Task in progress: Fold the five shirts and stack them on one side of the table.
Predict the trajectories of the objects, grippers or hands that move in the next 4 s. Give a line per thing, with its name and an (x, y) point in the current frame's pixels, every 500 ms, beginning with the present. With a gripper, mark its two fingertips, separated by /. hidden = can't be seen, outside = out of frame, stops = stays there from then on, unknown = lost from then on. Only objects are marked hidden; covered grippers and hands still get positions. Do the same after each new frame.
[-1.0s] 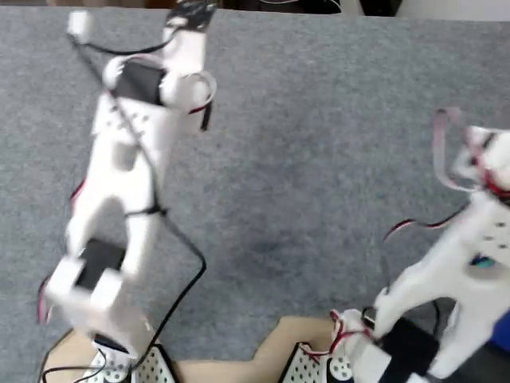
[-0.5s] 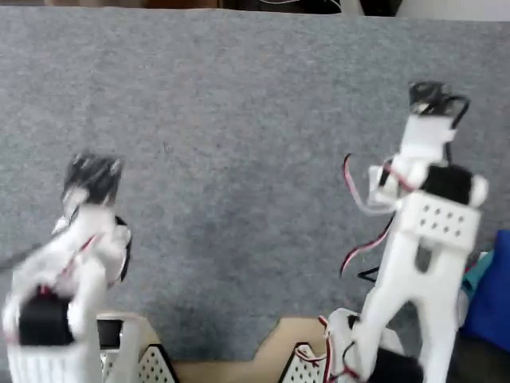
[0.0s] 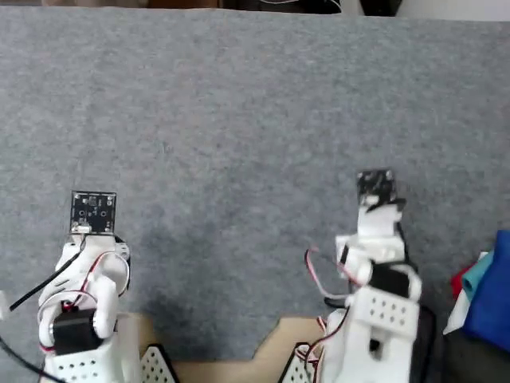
left gripper: (121, 286)/(114, 284) (134, 298)/(126, 297) stops
right gripper: (347, 275)/(356, 275) (343, 289)/(351, 289) (342, 292)/(349, 292) stops

